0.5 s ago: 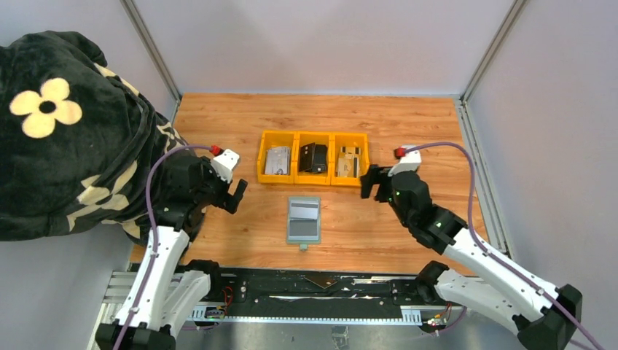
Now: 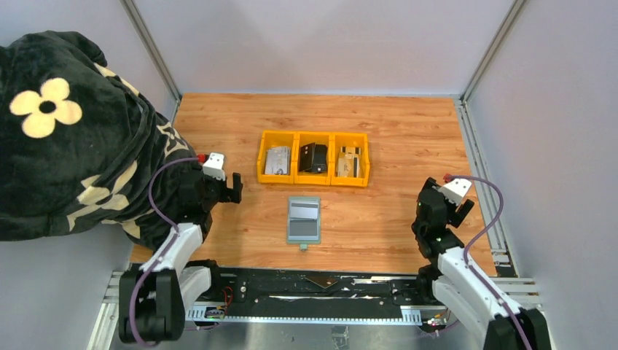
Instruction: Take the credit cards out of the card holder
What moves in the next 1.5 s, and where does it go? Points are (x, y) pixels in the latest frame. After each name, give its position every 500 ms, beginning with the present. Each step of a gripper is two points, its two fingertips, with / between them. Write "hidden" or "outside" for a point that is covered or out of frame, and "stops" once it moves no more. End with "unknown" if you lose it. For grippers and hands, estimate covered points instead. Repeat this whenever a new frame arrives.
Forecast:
robot's left gripper: (217, 177)/(243, 183) (214, 170)/(240, 173) stops
robot's right gripper: (437, 190)/(461, 204) (437, 185)/(460, 199) (415, 179)/(441, 185) (413, 176)/(439, 180)

